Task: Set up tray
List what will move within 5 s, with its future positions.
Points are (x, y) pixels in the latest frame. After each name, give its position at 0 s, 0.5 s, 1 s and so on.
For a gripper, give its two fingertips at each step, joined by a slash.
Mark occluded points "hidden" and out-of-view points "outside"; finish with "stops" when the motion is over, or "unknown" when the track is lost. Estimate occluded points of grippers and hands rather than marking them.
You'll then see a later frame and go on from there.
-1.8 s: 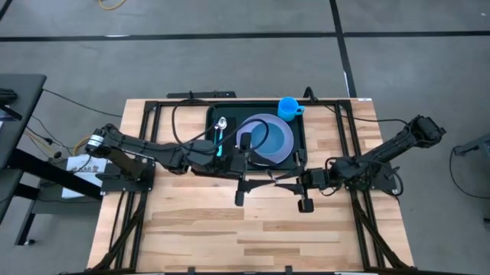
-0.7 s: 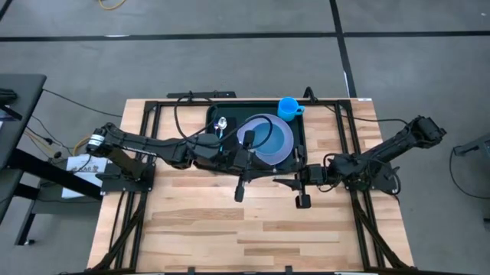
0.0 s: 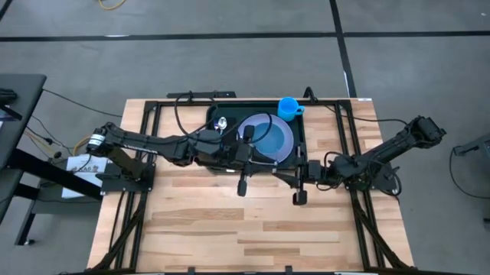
knife with teal handle: (275, 168) (275, 169) (275, 171) (259, 153) (240, 132) (233, 125) (231, 126) (229, 126) (229, 129) (231, 134) (232, 135)
robot's left gripper: (277, 167)/(277, 168) (277, 169)/(277, 170) (277, 169)/(277, 170) (276, 162)/(276, 163) (248, 127)/(249, 128) (233, 110)/(234, 111) (228, 118)/(229, 118) (229, 127)/(229, 127) (230, 129)/(231, 129) (230, 136)/(231, 136) (233, 136)/(234, 136)
robot's right gripper: (272, 172)/(272, 166) (271, 174)/(273, 159) (274, 185)/(275, 167) (291, 167)/(298, 152) (304, 157)/(314, 144) stops

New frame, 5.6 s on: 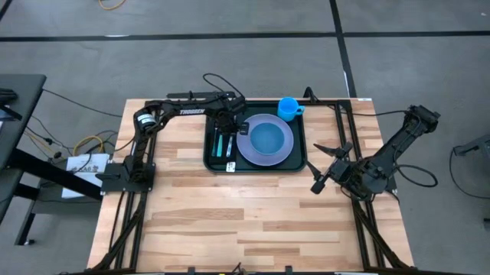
robot's left gripper: (232, 136)/(233, 136) (230, 136)/(232, 137) (229, 136)/(232, 136) (229, 136)/(234, 136) (206, 120)/(211, 123) (195, 106)/(200, 111) (202, 110)/(206, 116) (221, 154)/(222, 160) (199, 161)/(197, 167) (195, 167)/(193, 174) (195, 166)/(194, 172)
robot's right gripper: (303, 158)/(313, 145) (303, 158)/(313, 145) (303, 158)/(313, 145) (303, 158)/(313, 145) (303, 158)/(313, 145) (302, 159)/(312, 146) (301, 161)/(308, 146) (317, 157)/(318, 144) (323, 163)/(322, 148) (326, 174)/(322, 159) (310, 169)/(311, 155)

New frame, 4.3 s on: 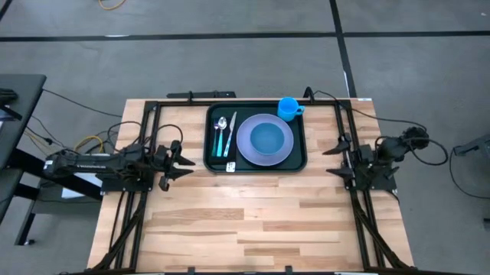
robot's right gripper: (326, 169)/(323, 154) (315, 167)/(315, 152) (307, 167)/(308, 154) stops

